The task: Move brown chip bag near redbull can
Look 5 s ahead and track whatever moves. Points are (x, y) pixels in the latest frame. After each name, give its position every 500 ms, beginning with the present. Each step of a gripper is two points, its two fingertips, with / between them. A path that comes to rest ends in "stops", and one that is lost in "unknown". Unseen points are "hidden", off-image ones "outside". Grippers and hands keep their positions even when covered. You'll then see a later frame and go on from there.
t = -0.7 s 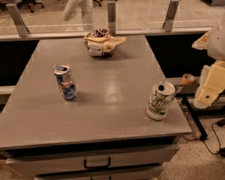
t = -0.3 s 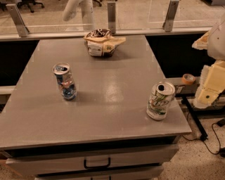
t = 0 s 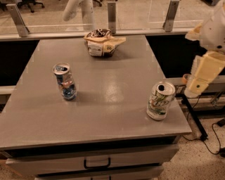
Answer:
brown chip bag: (103, 43) (103, 43) (103, 43) (103, 43) (103, 43) (103, 43) (103, 43) (103, 43) (102, 43) (102, 44) (103, 48)
robot gripper: (189, 95)/(186, 37) (165, 72)/(166, 17) (144, 62)/(148, 9) (130, 57)/(136, 5) (129, 56)/(135, 2) (119, 62)/(123, 15) (110, 64)/(111, 22) (105, 58)/(104, 32) (103, 55)/(102, 39) (103, 54)/(102, 43) (103, 55)/(103, 45)

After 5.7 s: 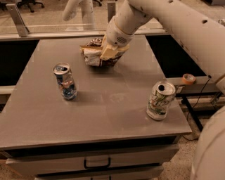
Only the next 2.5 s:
brown chip bag: (103, 53) (103, 57) (104, 62) (102, 65) stops
robot gripper: (102, 58)/(102, 48) (103, 66)/(104, 55) (104, 72)/(105, 61) (102, 80)/(100, 65) (103, 86)/(100, 59) (105, 90)/(101, 52)

